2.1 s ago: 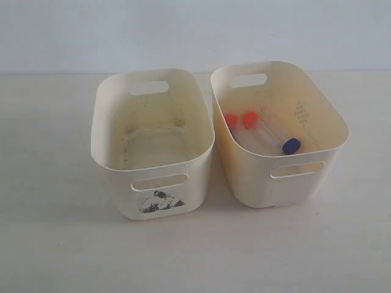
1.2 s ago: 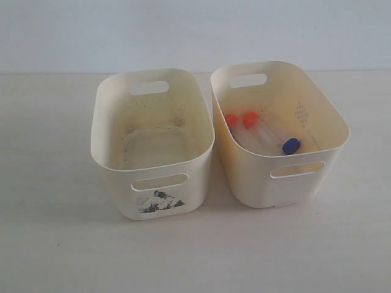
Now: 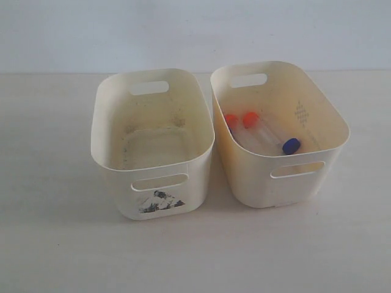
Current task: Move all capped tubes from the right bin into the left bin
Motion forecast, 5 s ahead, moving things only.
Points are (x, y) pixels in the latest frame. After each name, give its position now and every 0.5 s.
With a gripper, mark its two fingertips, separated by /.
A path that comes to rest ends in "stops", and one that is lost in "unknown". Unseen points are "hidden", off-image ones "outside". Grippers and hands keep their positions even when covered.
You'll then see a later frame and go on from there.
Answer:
orange-capped clear tube: (244, 136) (244, 136) (244, 136) (244, 136) (244, 136) (244, 136) (244, 136) (244, 136) (243, 134) (237, 101) (205, 47)
robot's right gripper: outside outside (272, 26)/(272, 26) (267, 72)/(268, 72) (263, 87)/(263, 87) (257, 107)/(257, 107) (255, 110)/(256, 110) (256, 128)/(256, 128) (236, 139)/(256, 133) (239, 104)/(254, 100) (166, 42)/(184, 39)

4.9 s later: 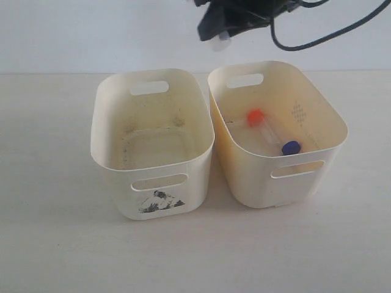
orange-capped clear tube: (215, 28) (163, 124) (143, 164) (144, 166) stops
orange-capped clear tube: (265, 129) (265, 129) (265, 129) (265, 129) (265, 129) (265, 129) (265, 130) (268, 130) (269, 130) (276, 96) (195, 63)
robot's right gripper: (192, 33)/(210, 32) (138, 101)/(156, 93) (215, 37)/(215, 37) (267, 78)/(268, 77) (260, 113)/(260, 113) (252, 123)/(252, 123) (240, 124)/(260, 119) (243, 120)/(272, 112) (245, 139)/(273, 131) (261, 99)/(279, 95) (176, 37)/(197, 36)

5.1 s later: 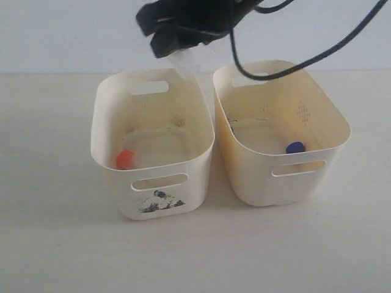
orange-capped clear tube: (179, 57) (169, 145) (160, 139) (152, 132) stops
blue-capped clear tube: (241, 149) (241, 149) (241, 149) (241, 149) (241, 149) (241, 149) (241, 149) (241, 149) (240, 147) (237, 134) (225, 77)
robot's right gripper: (150, 48)/(170, 44) (148, 72)/(149, 71) (241, 40)/(241, 40) (249, 96)/(249, 96) (253, 119)/(253, 119) (249, 131)/(249, 131) (244, 140)/(244, 140) (225, 136)/(259, 136) (227, 147)/(249, 149) (231, 131)/(244, 132) (228, 73)/(242, 76)

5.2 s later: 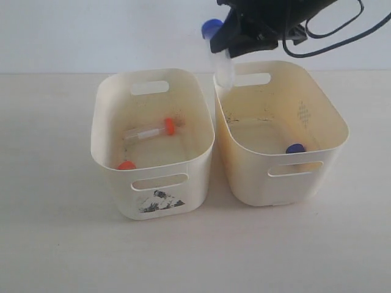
blue-capped clear tube: (220, 54) (153, 53) (146, 157) (142, 162) stops
robot's right gripper: (205, 43)/(220, 49) (135, 41)/(159, 43) (175, 52)/(175, 52) (262, 71)/(262, 71) (287, 87)/(287, 87) (272, 88)/(272, 88) (282, 114)/(282, 114) (290, 125)/(290, 124) (293, 155)/(293, 155) (286, 165)/(302, 155) (275, 160)/(305, 141)

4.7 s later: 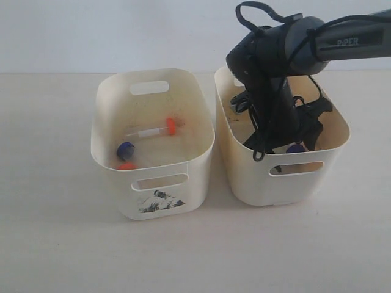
blue-capped clear tube: (287, 136) (287, 136) (287, 136) (287, 137) (289, 139) hidden (244, 105) (186, 81) (169, 151) stops
robot's right gripper: (279, 168)/(310, 149) (275, 161)/(304, 141) (266, 157)/(295, 140) (266, 160)/(293, 144) (281, 157)/(297, 147) (284, 159)/(298, 150) (265, 115)/(283, 108) (133, 52)/(156, 52) (166, 27)/(167, 27) (171, 12)/(172, 12) outside

